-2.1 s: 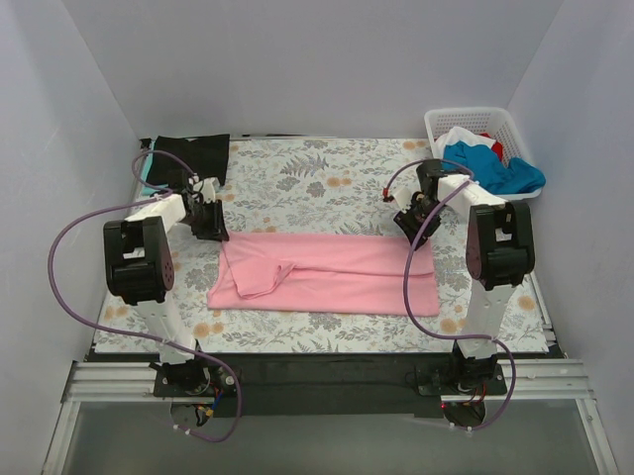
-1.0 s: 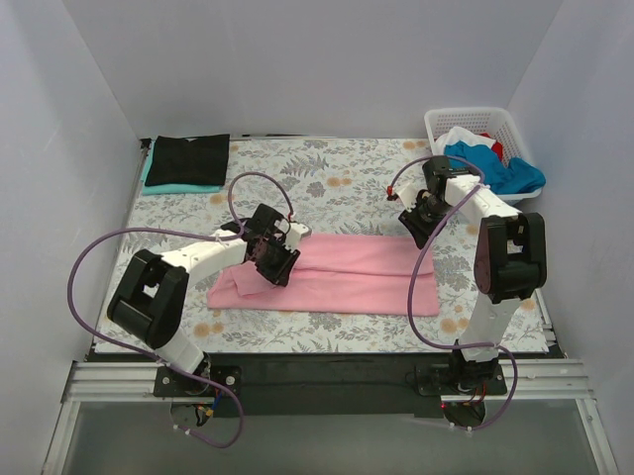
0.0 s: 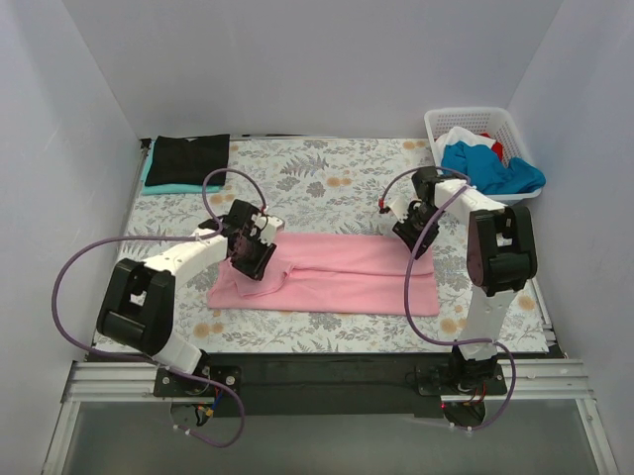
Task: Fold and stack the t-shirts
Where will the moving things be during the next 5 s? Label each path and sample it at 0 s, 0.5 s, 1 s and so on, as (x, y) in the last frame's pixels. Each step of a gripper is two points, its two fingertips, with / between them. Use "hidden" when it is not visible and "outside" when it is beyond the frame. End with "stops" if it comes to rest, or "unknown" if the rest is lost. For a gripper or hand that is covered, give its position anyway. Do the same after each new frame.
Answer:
pink t-shirt: (325, 273) (334, 266) (332, 244) (333, 249) (321, 261) (319, 262) (319, 255) (319, 223) (315, 219) stops
robot's left gripper: (255, 273)/(263, 278) (263, 237)/(270, 242) (283, 184)/(291, 188) (282, 217)/(290, 219) (284, 218)/(291, 220) (284, 232)/(292, 232) (283, 227)/(290, 227) (285, 199)/(291, 200) (277, 190)/(296, 193) (267, 200)/(282, 227) (281, 281)/(282, 302)
robot's right gripper: (415, 258)/(420, 251) (420, 291)/(424, 284) (390, 286)/(392, 277) (378, 305)/(380, 298) (331, 319)/(332, 310) (338, 234)/(343, 228) (342, 233)/(348, 228) (339, 204)/(346, 199) (338, 189)/(353, 175) (343, 212)/(351, 178) (354, 308)/(349, 289)

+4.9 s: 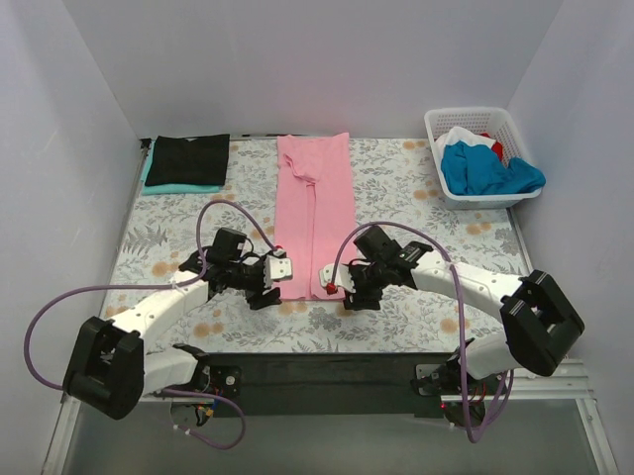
pink t-shirt: (315, 219) (315, 220) (314, 222) (315, 219) (315, 211) (314, 205) stops
robot's left gripper: (280, 281)/(282, 302) (281, 286)/(281, 305) (285, 297)/(285, 300) (287, 281)/(287, 284) (288, 221)/(288, 224) (286, 206)/(286, 208) (287, 203)/(287, 204) (287, 201)/(288, 203) (283, 182)/(289, 193) (286, 201)/(293, 201) (304, 247)/(310, 239)
robot's right gripper: (354, 309)/(349, 288) (353, 305)/(349, 290) (349, 299)/(349, 299) (351, 291)/(351, 291) (347, 233)/(347, 233) (342, 209)/(342, 209) (343, 211)/(343, 211) (345, 210)/(345, 210) (347, 203)/(348, 183) (331, 205)/(341, 190) (321, 247)/(332, 250)

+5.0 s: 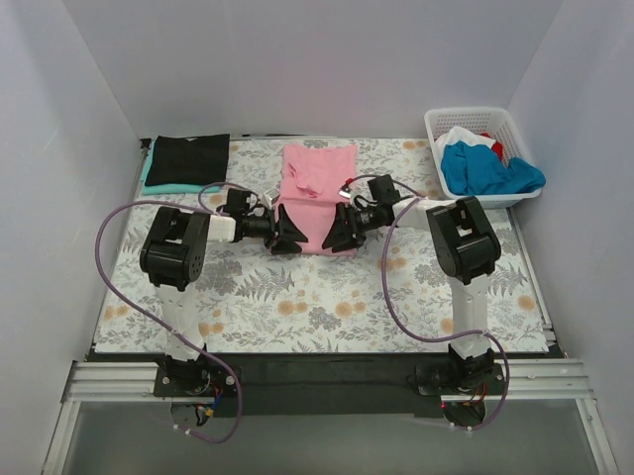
robot's left gripper: (301, 249)/(308, 240) (286, 255)/(291, 244) (282, 257)/(287, 245) (283, 216)/(288, 208) (297, 205)/(302, 200) (292, 209)/(296, 202) (277, 205)/(285, 213) (290, 255)/(293, 270) (289, 254)/(291, 266) (290, 257)/(291, 259) (289, 231)/(289, 234)
robot's right gripper: (323, 246)/(333, 250) (333, 244)/(342, 249) (342, 255)/(352, 253) (343, 247)/(352, 246) (341, 212)/(346, 211) (352, 211)/(356, 211) (365, 215)/(370, 205) (362, 265)/(362, 251) (363, 265)/(362, 251) (362, 257)/(362, 257) (362, 221)/(362, 221)

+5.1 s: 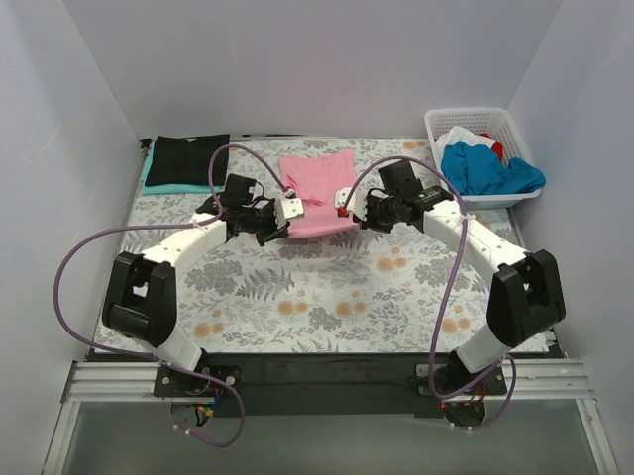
pink t-shirt: (319, 195) (324, 263) (320, 266) (321, 282) (321, 288) (321, 288) (321, 288) (321, 288) (321, 284) (321, 281) (321, 278)
robot's left gripper: (288, 233)/(289, 235) (285, 263)/(285, 266) (283, 241)/(284, 243) (284, 266)/(285, 268) (295, 246)/(298, 259) (320, 260)/(321, 274) (321, 268)/(321, 272) (324, 260)/(324, 263) (322, 244)/(322, 247) (311, 239)/(313, 252) (288, 235)/(294, 248)
robot's right gripper: (363, 224)/(363, 224) (371, 261)/(371, 261) (360, 239)/(360, 239) (358, 264)/(358, 264) (348, 245)/(349, 238) (329, 246)/(330, 246) (319, 260)/(320, 260) (319, 266)/(320, 266) (319, 268)/(319, 267) (319, 265)/(319, 264) (324, 242)/(328, 233)

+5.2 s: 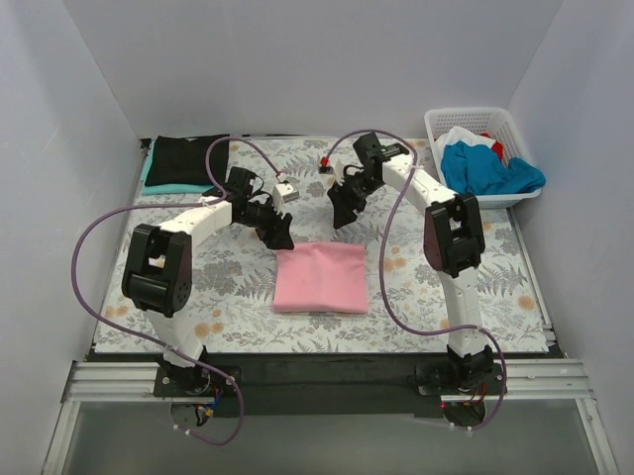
pink t-shirt: (321, 277) (321, 277) (321, 271) (320, 261) (317, 249) (317, 250) (316, 252) (318, 252) (319, 251) (317, 247) (317, 245)
robot's left gripper: (287, 235)/(294, 247) (285, 242)/(291, 251) (283, 242)/(284, 243) (283, 235)/(283, 236) (268, 215)/(286, 223) (308, 274)/(322, 266) (295, 281)/(306, 266) (278, 279)/(289, 264) (293, 213)/(304, 204) (284, 222)/(292, 210) (290, 220)/(299, 210)
robot's right gripper: (334, 227)/(339, 217) (352, 246)/(356, 235) (355, 242)/(355, 242) (353, 234)/(353, 234) (355, 225)/(368, 210) (324, 272)/(334, 273) (333, 273)/(341, 281) (349, 271)/(358, 280) (331, 203)/(340, 206) (343, 207)/(351, 215) (342, 187)/(355, 189)

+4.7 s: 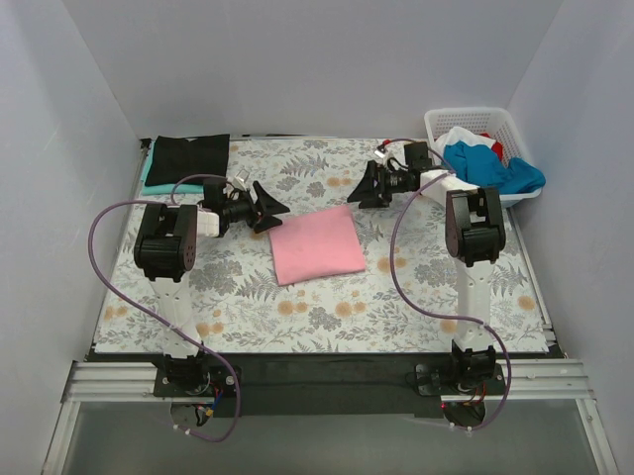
robot's left gripper: (282, 222)/(290, 210) (294, 219)/(304, 210) (294, 218)/(304, 208) (256, 200)/(267, 187) (237, 251)/(255, 232) (239, 260)/(256, 239) (240, 260)/(256, 239) (240, 260)/(257, 239) (261, 260)/(272, 238) (283, 257)/(292, 232) (288, 242)/(289, 239)
robot's right gripper: (346, 200)/(357, 206) (335, 192)/(347, 195) (338, 211)/(348, 217) (340, 203)/(351, 204) (289, 256)/(294, 242) (289, 286)/(292, 273) (279, 282)/(282, 269) (282, 280)/(283, 272) (282, 269)/(282, 269) (279, 262)/(279, 262) (273, 255)/(273, 255)

